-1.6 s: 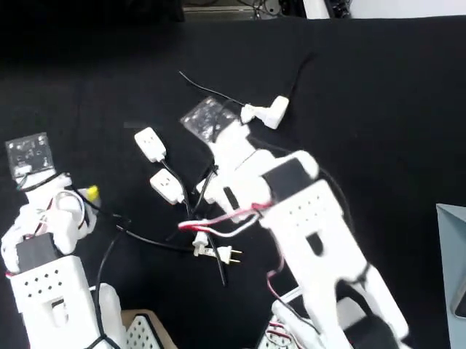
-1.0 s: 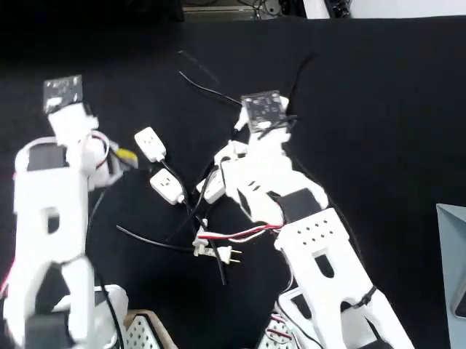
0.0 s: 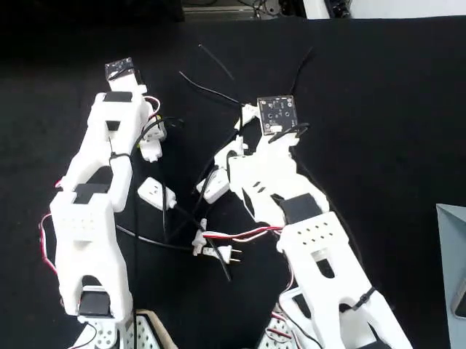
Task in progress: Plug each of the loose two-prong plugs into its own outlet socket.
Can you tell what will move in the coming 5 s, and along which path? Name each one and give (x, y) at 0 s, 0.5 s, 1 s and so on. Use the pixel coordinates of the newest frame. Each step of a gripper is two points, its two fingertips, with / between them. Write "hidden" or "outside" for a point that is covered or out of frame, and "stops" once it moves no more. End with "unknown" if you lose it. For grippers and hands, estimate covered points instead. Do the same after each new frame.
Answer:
white outlet socket with black cord: (150, 142) (133, 145) (123, 167) (121, 202) (115, 211) (107, 213) (104, 212) (114, 212) (120, 208) (117, 206) (123, 212)
left gripper: (160, 127)/(140, 138) (149, 126)/(124, 138) (141, 152)/(115, 159) (139, 195)/(113, 193) (137, 200)/(107, 201) (131, 205)/(99, 204) (121, 205)/(96, 205) (124, 206)/(106, 205) (129, 206)/(108, 204) (125, 205)/(101, 203) (134, 210)/(111, 206)

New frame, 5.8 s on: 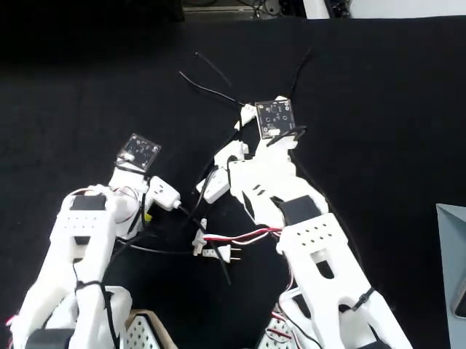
white outlet socket with black cord: (133, 220) (135, 216) (137, 212) (136, 211) (136, 211) (135, 211) (135, 211) (135, 211) (136, 210) (133, 208) (129, 205)
white two-prong plug with black cord: (241, 147) (214, 170) (187, 192) (181, 198) (180, 199) (179, 202) (178, 208) (177, 212) (180, 210) stops
left gripper: (150, 218)/(127, 211) (143, 198)/(116, 203) (137, 178)/(106, 195) (149, 178)/(114, 196) (166, 184)/(127, 199) (173, 188)/(132, 204) (173, 191)/(132, 208) (170, 197)/(130, 212) (155, 212)/(126, 212) (144, 216)/(122, 208) (136, 214)/(118, 201)
right gripper: (240, 154)/(250, 146) (213, 177)/(223, 169) (185, 200)/(195, 192) (179, 206)/(189, 197) (177, 207)/(188, 198) (176, 210)/(186, 201) (175, 215)/(185, 206) (174, 218)/(184, 210) (176, 217)/(186, 208) stops

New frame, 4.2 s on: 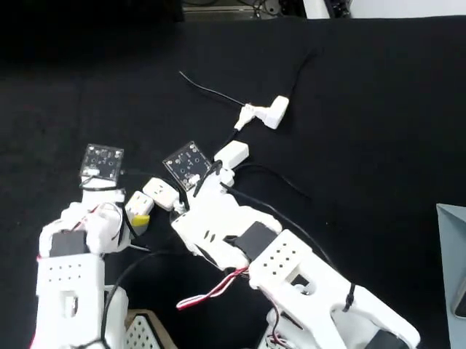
white outlet socket with black cord: (136, 210) (132, 207) (127, 204) (126, 203) (125, 203) (125, 203) (125, 204) (125, 203) (125, 203) (131, 195) (158, 156)
white two-prong plug with black cord: (181, 209) (181, 210) (182, 211) (182, 203) (160, 191) (138, 187) (130, 189) (130, 188) (132, 186) (139, 183) (172, 145)
left gripper: (149, 218)/(124, 212) (141, 215)/(120, 205) (133, 213)/(117, 198) (120, 209)/(108, 197) (98, 201)/(82, 202) (86, 197)/(65, 210) (87, 199)/(67, 216) stops
right gripper: (177, 216)/(187, 207) (178, 217)/(188, 208) (178, 217)/(188, 208) (177, 210)/(188, 202) (155, 199)/(166, 190) (134, 194)/(144, 185) (126, 197)/(137, 188) (126, 195)/(137, 186) (127, 194)/(138, 185) (134, 189)/(145, 181) (167, 152)/(179, 144)

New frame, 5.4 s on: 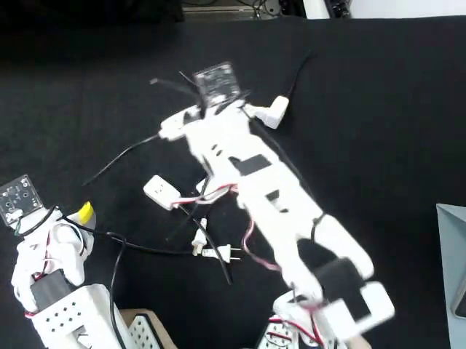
white outlet socket with black cord: (179, 124) (200, 113) (210, 111) stops
white two-prong plug with black cord: (199, 114) (217, 101) (220, 100) (220, 100) (220, 100) (220, 100) (220, 100) hidden (220, 100) stops
white outlet socket with black cord: hidden hidden hidden (231, 156) (232, 157) (233, 160) (238, 164) (240, 164) stops
white outlet socket with black cord: (216, 185) (216, 185) (216, 185) (216, 185) (217, 187) (222, 192) (225, 197) (226, 198) stops
right gripper: (193, 121)/(205, 115) (210, 108)/(224, 102) (219, 110)/(235, 106) (229, 118)/(249, 116) (232, 120)/(251, 119) (234, 120)/(250, 120) (233, 118)/(247, 117) (228, 127)/(241, 125) (254, 138)/(268, 136) (261, 156)/(275, 152) (261, 177)/(276, 169)

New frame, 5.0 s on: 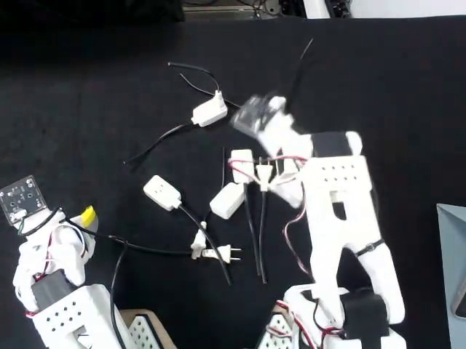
white two-prong plug with black cord: (221, 254) (221, 254) (221, 254) (221, 254) (222, 255) (223, 261) (224, 265) (224, 265) (224, 265) (224, 265) hidden
right gripper: (261, 177)/(276, 169) (246, 191)/(262, 178) (228, 211)/(240, 196) (204, 240)/(215, 225) (198, 245)/(208, 230) (201, 244)/(210, 230) (202, 244)/(210, 230) (201, 248)/(209, 234) (200, 253)/(207, 238) (197, 255)/(205, 241) (192, 248)/(203, 238)

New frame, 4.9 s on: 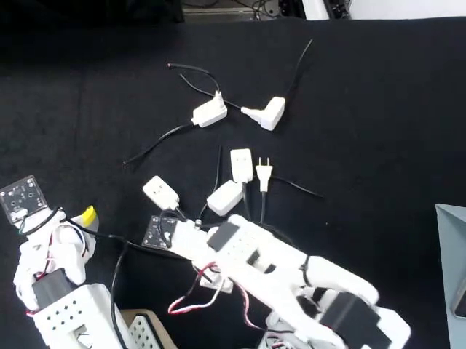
white outlet socket with black cord: (161, 193) (158, 187) (169, 185) (179, 183) (183, 182) stops
white two-prong plug with black cord: hidden (196, 233) hidden hidden hidden hidden hidden hidden hidden (279, 238) hidden
white two-prong plug with black cord: hidden (227, 256) (228, 247) (230, 238) stops
right gripper: (191, 250)/(202, 240) (199, 241)/(207, 231) (226, 228)/(235, 219) (253, 215)/(264, 208) (263, 219)/(275, 212) (265, 224)/(277, 217) (267, 225)/(279, 217) (266, 225)/(282, 217) (266, 227)/(284, 218) (267, 230)/(286, 220) (260, 236)/(279, 226)

